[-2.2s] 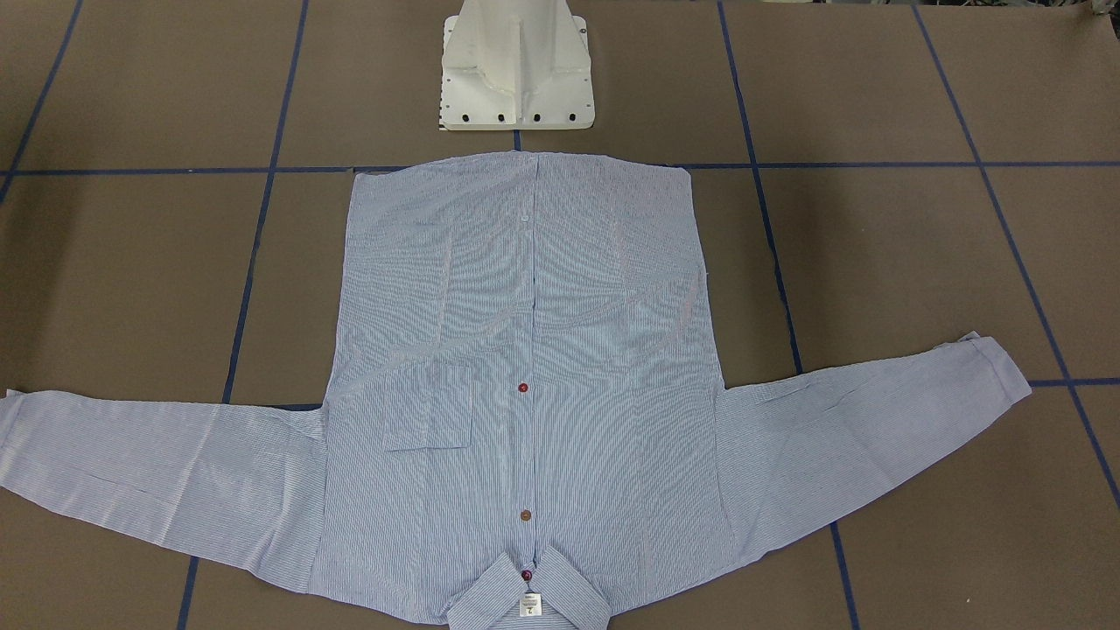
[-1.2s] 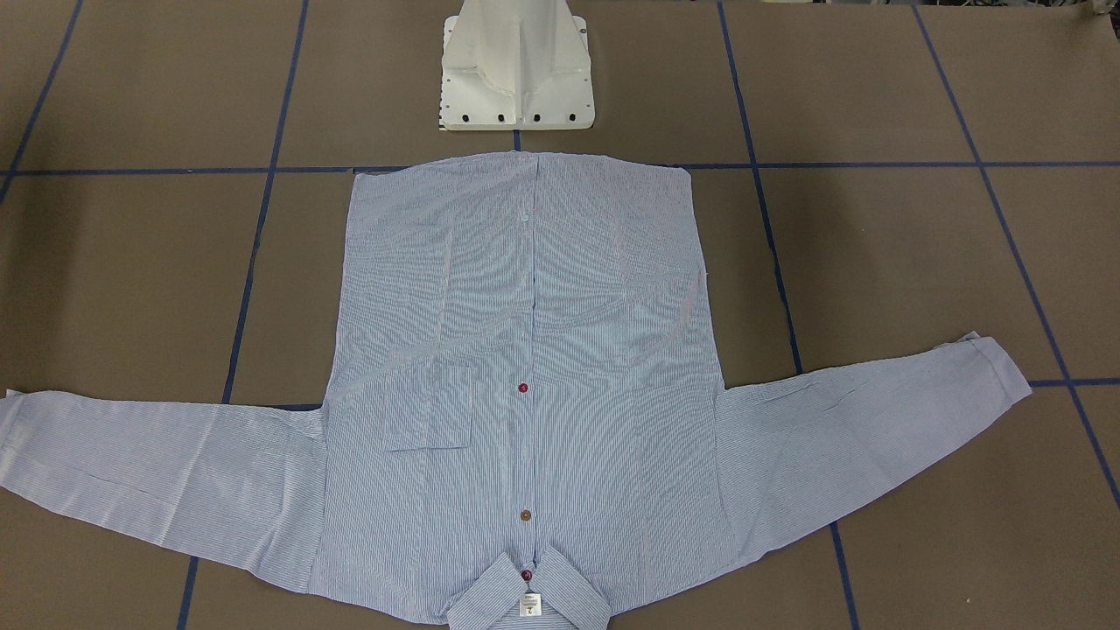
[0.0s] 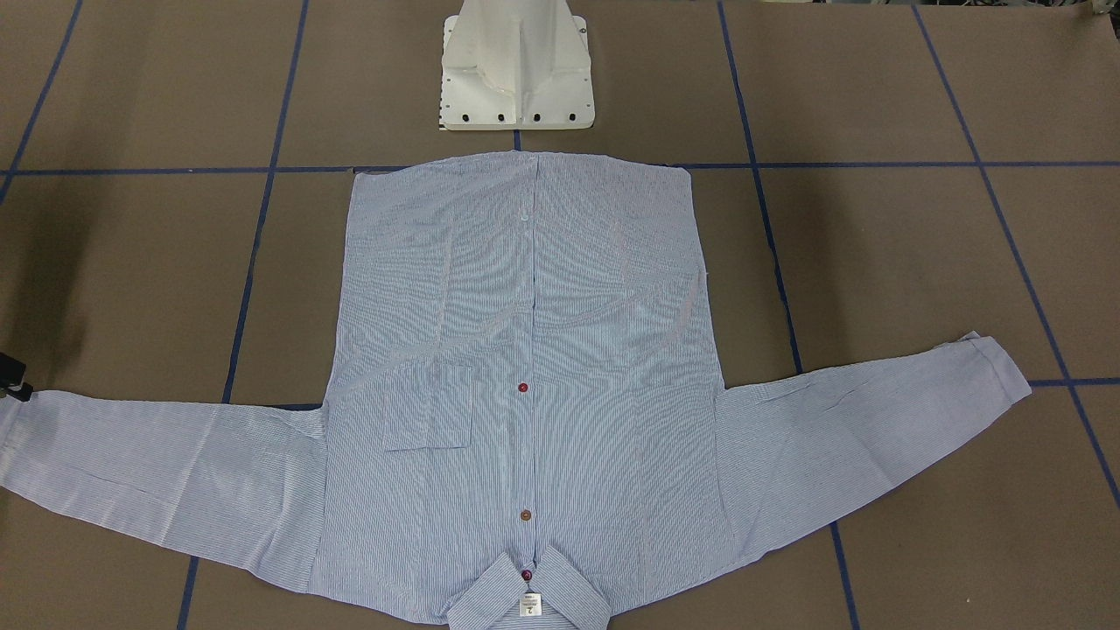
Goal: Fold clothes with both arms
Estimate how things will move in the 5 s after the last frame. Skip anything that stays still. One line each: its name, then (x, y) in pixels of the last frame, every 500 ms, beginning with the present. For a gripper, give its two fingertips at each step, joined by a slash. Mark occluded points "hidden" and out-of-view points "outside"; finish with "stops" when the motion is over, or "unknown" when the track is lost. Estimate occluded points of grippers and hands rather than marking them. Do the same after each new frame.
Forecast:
robot's right gripper: (27, 397)/outside (29, 406)/outside (32, 407)/outside (25, 407)/outside (12, 408)/outside outside outside outside (1, 416)/outside stops

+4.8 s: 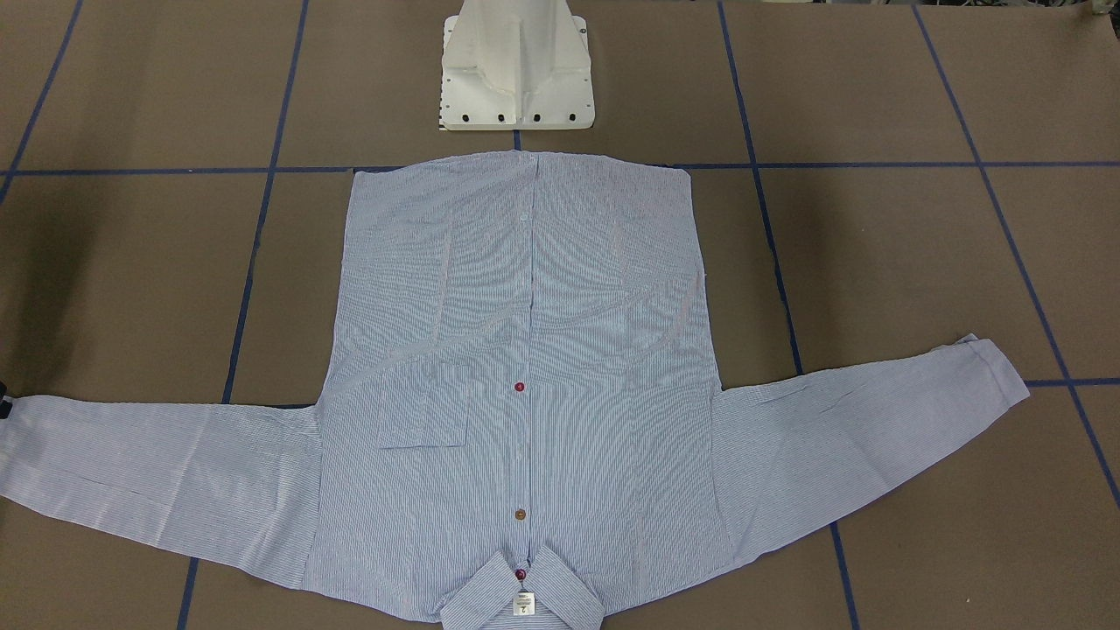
light blue striped shirt: (513, 408) (513, 408) (513, 408) (513, 408) (513, 408) (516, 407) (526, 406) (536, 405) (548, 402) (560, 399) (568, 397)
robot's right gripper: (7, 414)/outside (4, 414)/outside (7, 413)/outside (8, 412)/outside outside (12, 412)/(12, 412) (24, 397)/(24, 398) (154, 403)/(153, 404) (309, 379)/(309, 379) (452, 359)/(452, 360) (536, 382)/(535, 382)

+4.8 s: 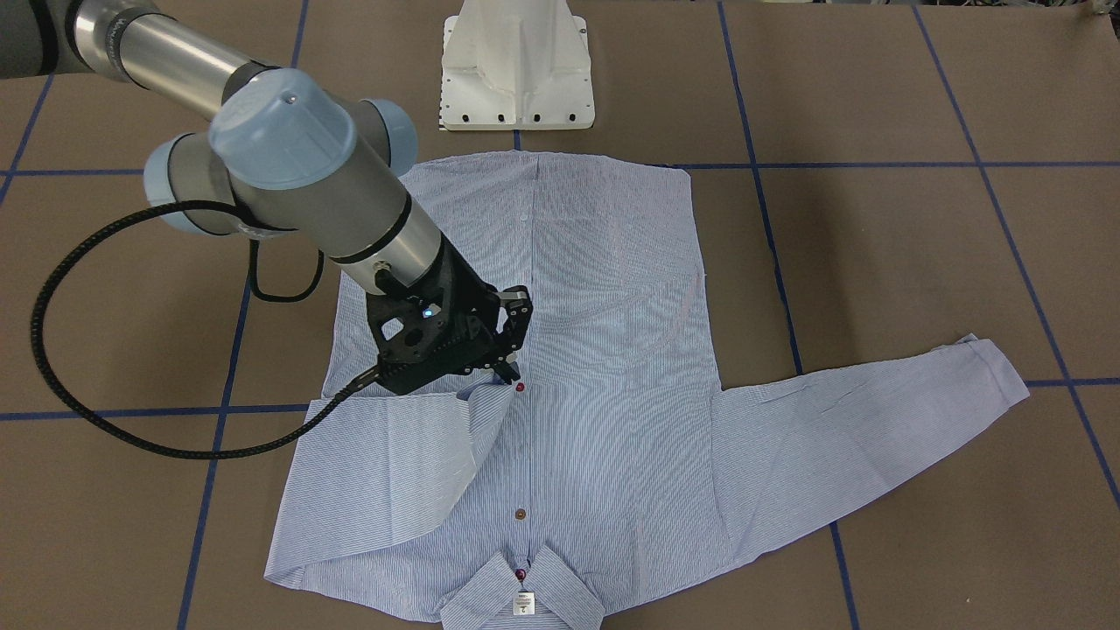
robot's left gripper: outside outside outside outside outside outside outside outside outside/(1082, 347) (1059, 361)/(1006, 367) (1045, 365)/(993, 373)
robot's right gripper: (512, 375)/(511, 375) (565, 386)/(564, 386) (602, 385)/(601, 385) (610, 390)/(610, 390) (618, 389)/(617, 389) (642, 379)/(626, 386) (676, 357)/(618, 383) (636, 349)/(566, 371) (479, 370)/(403, 384) (289, 374)/(203, 395) (211, 358)/(122, 383)

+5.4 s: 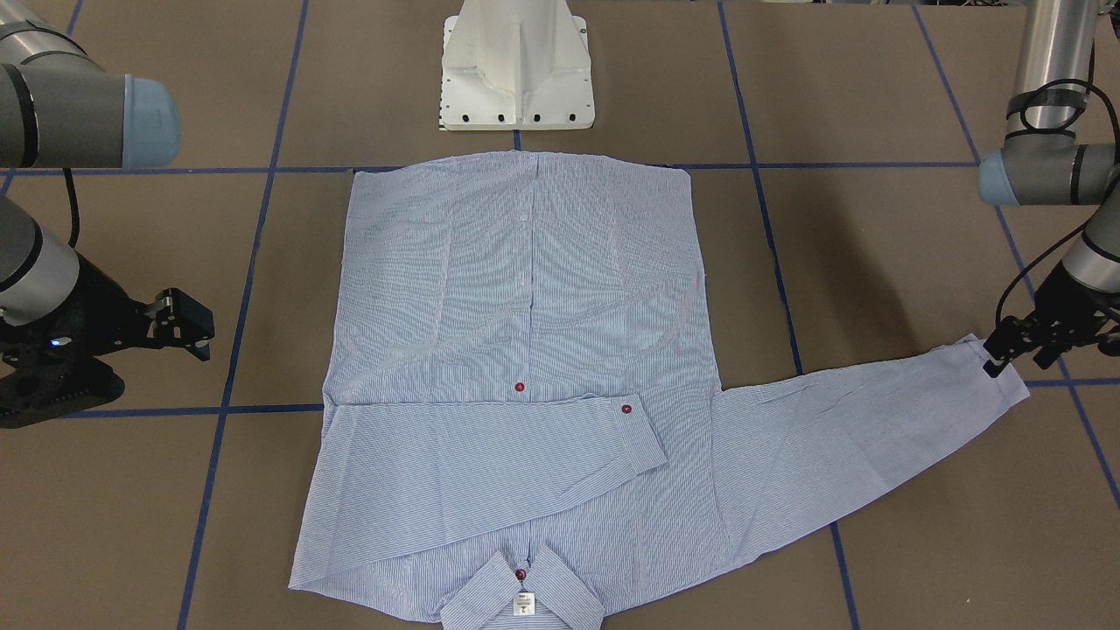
robot's left gripper: (1036, 366)/(989, 373) (1028, 367)/(988, 373) (1020, 368)/(992, 372) (1022, 365)/(999, 368) (1020, 364)/(1001, 367) (1017, 366)/(999, 370) stops

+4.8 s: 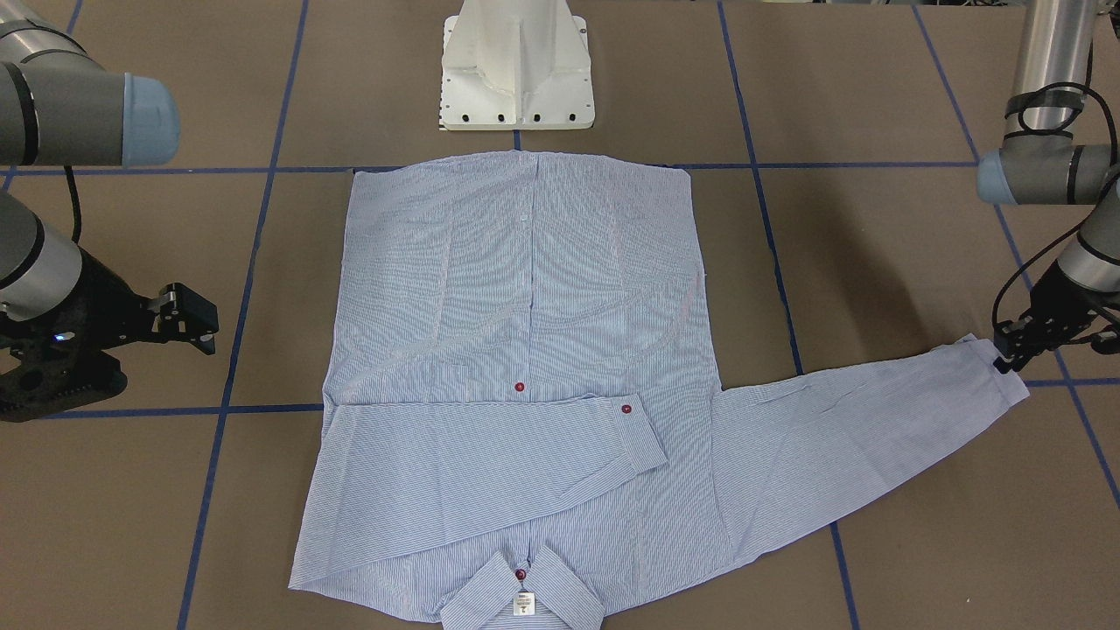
light blue striped shirt: (572, 397) (572, 397) (572, 397) (571, 397) (568, 397) (566, 397) (555, 396) (543, 394) (530, 392) stops
robot's left gripper: (1010, 368)/(998, 370) (1010, 367)/(998, 369) (1009, 366)/(999, 368) (1002, 362)/(1002, 362) (976, 331)/(976, 331) (918, 325)/(918, 325) (769, 331)/(769, 331) (642, 321)/(641, 321) (599, 310)/(599, 310) (572, 326)/(572, 326) (525, 352)/(525, 353)
robot's right gripper: (210, 347)/(123, 372) (210, 347)/(123, 372) (209, 348)/(122, 372) (199, 347)/(111, 371) (162, 339)/(72, 361) (129, 328)/(43, 344) (95, 293)/(10, 306) (88, 288)/(3, 300) stops

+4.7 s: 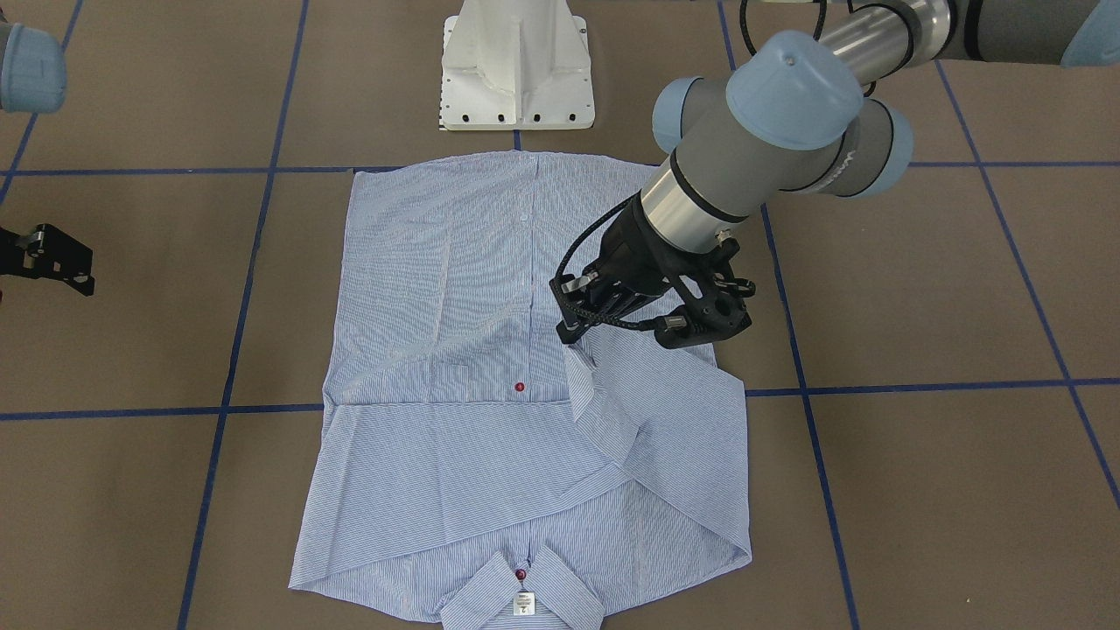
robot's left gripper: (564, 337)/(564, 337) (508, 352)/(508, 352) (481, 343)/(481, 343) (460, 348)/(460, 348) (438, 349)/(438, 349) (412, 326)/(374, 317) (496, 313)/(440, 303) (602, 283)/(548, 278) (681, 246)/(620, 239) (698, 229)/(636, 222) (698, 228)/(635, 220)
robot's right gripper: (88, 289)/(3, 301) (85, 290)/outside (86, 293)/(0, 304) (87, 293)/(2, 304) (89, 295)/(4, 305) (94, 298)/(9, 309) (122, 287)/(40, 296) (236, 262)/(169, 270) (358, 213)/(300, 218) (384, 191)/(330, 192) (383, 186)/(330, 185)

